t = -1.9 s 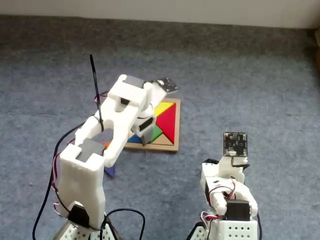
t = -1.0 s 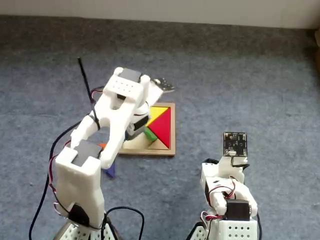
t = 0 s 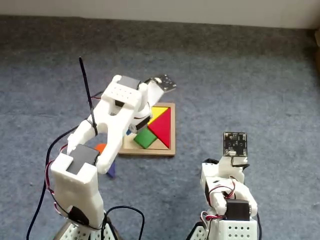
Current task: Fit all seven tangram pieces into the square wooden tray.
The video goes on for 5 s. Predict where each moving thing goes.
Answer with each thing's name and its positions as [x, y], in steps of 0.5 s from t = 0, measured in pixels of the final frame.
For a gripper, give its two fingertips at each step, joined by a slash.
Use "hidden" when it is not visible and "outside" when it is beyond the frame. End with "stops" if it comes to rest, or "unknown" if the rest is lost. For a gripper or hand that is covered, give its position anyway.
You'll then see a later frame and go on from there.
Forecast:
small blue triangle: [130, 130] [132, 134] [132, 133] [131, 131] [131, 131] [134, 133] [135, 134] [135, 134] hidden [134, 133] [133, 136]
green square: [146, 138] [146, 138] [146, 138] [146, 138] [146, 138] [149, 139] [152, 140] stops
small tan triangle: [158, 145] [158, 145] [158, 145] [158, 145] [158, 145] [161, 146] [164, 146] stops
left gripper: [130, 130]/[134, 134] [133, 134]/[138, 136] [134, 130]/[139, 133] [133, 126]/[138, 129] [126, 126]/[131, 129] [130, 135]/[135, 138] [138, 135]/[144, 138] [135, 136]/[141, 139] [134, 137]/[139, 140] [134, 135]/[139, 138] [134, 132]/[140, 135]

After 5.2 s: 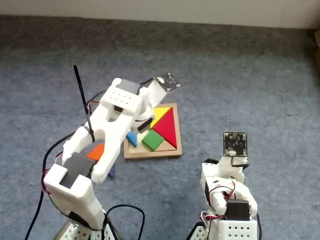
small blue triangle: [132, 138] [132, 138] [132, 138] [135, 134] [135, 134] [134, 133] [133, 130] [131, 128] [132, 133] [133, 138] [134, 142]
left gripper: [134, 130]/[140, 133] [123, 132]/[129, 135] [118, 143]/[123, 145] [125, 121]/[130, 124] [130, 131]/[136, 134] [131, 133]/[136, 136] [130, 132]/[135, 135] [129, 130]/[134, 134] [132, 133]/[138, 136] [135, 135]/[141, 138] [138, 136]/[144, 139]

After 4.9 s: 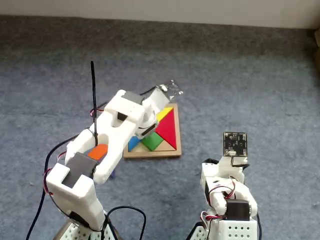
small blue triangle: [134, 142] [134, 142] hidden hidden [134, 128] [134, 127] [133, 127] [133, 127] [131, 129] [130, 130] [129, 131]
green square: [152, 140] [152, 140] [152, 140] [152, 140] [147, 137] [145, 136] [145, 137] [144, 139] [142, 140] stops
left gripper: [138, 136]/[143, 140] [141, 132]/[146, 134] [131, 151]/[137, 155] [128, 143]/[134, 146] [128, 134]/[134, 137] [126, 126]/[131, 129] [128, 124]/[134, 126] [134, 125]/[140, 128] [135, 123]/[141, 125] [132, 120]/[137, 123] [131, 126]/[137, 129]

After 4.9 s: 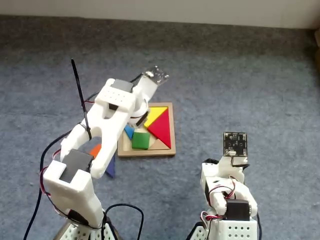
small blue triangle: [130, 131] [129, 131] [127, 132] [126, 133] [126, 132] [126, 128] [125, 126] [125, 125] [128, 126] stops
left gripper: [131, 125]/[137, 128] [131, 128]/[138, 131] [115, 130]/[121, 132] [105, 131]/[111, 133] [115, 133]/[124, 134] [119, 130]/[128, 133] [118, 127]/[128, 131] [120, 126]/[130, 130] [125, 128]/[136, 132] [126, 128]/[138, 132] [119, 125]/[129, 128]

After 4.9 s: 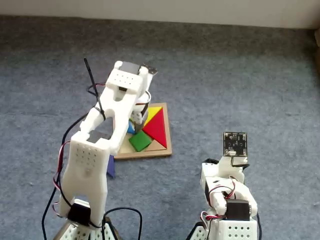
small blue triangle: [129, 127] [127, 127] [127, 127] [127, 127] hidden hidden hidden [127, 128] [125, 142] [123, 161] [121, 178]
left gripper: [126, 130]/[137, 133] [100, 112]/[106, 114] [68, 147]/[75, 148] [64, 157]/[71, 157] [65, 160]/[72, 159] stops
right gripper: [207, 161]/[214, 161] [206, 161]/[213, 161] [200, 149]/[206, 146] [154, 137]/[161, 133] [126, 134]/[135, 127] [120, 135]/[132, 126] [120, 136]/[133, 125] [121, 134]/[133, 126] [127, 127]/[137, 120] [133, 117]/[143, 112] [137, 113]/[147, 108]

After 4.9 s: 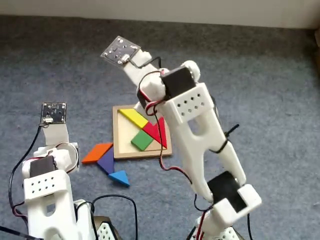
small blue triangle: [121, 178] hidden hidden hidden hidden [116, 165] stops
orange parallelogram: [98, 152] [98, 152] [98, 152] [97, 152] [95, 149] [94, 148] [94, 148] [94, 148] [94, 145] [95, 142] [93, 141]
left gripper: [66, 160]/[73, 160] [57, 163]/[64, 162] [49, 166]/[56, 164] [42, 169]/[49, 166] [42, 169]/[49, 166] [47, 166]/[54, 164] [66, 157]/[76, 158] [87, 147]/[102, 151] [87, 142]/[101, 148] [87, 138]/[100, 144] [85, 137]/[98, 145]
right gripper: [138, 109]/[148, 105] [130, 136]/[140, 131] [122, 163]/[133, 156] [116, 183]/[126, 175] [116, 174]/[126, 167] [123, 165]/[131, 159] [157, 162]/[165, 157] [198, 160]/[205, 157] [201, 159]/[208, 157] [204, 159]/[211, 157] [206, 159]/[212, 157]

